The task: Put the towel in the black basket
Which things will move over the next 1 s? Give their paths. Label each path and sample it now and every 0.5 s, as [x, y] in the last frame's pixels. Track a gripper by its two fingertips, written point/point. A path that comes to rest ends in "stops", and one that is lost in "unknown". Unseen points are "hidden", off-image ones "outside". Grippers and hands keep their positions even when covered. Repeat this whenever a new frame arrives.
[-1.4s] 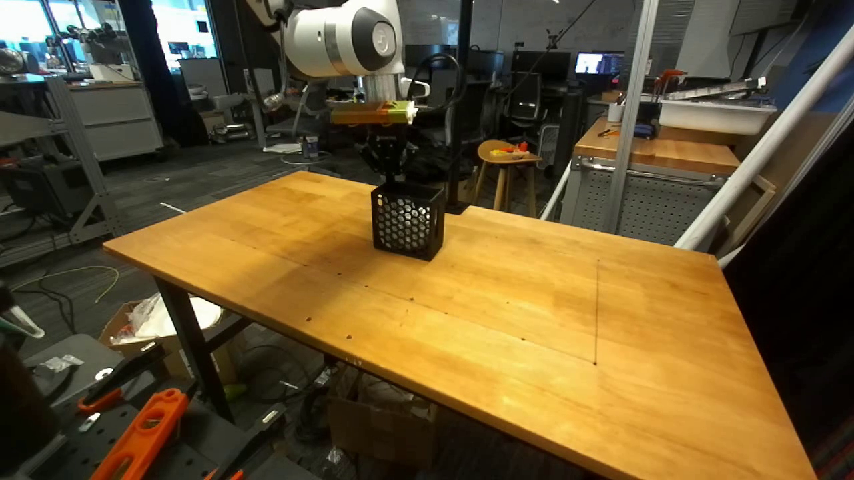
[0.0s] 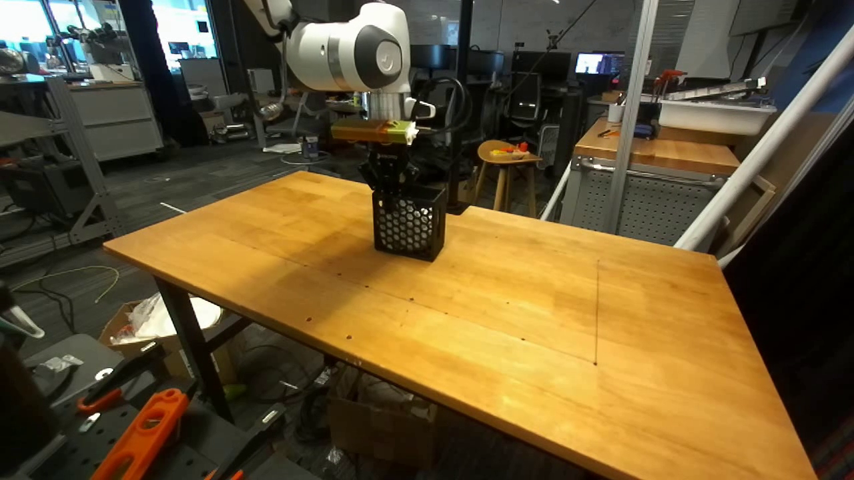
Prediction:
gripper: [394, 212]/[389, 211] [408, 213]/[403, 213] [415, 194]/[407, 193]

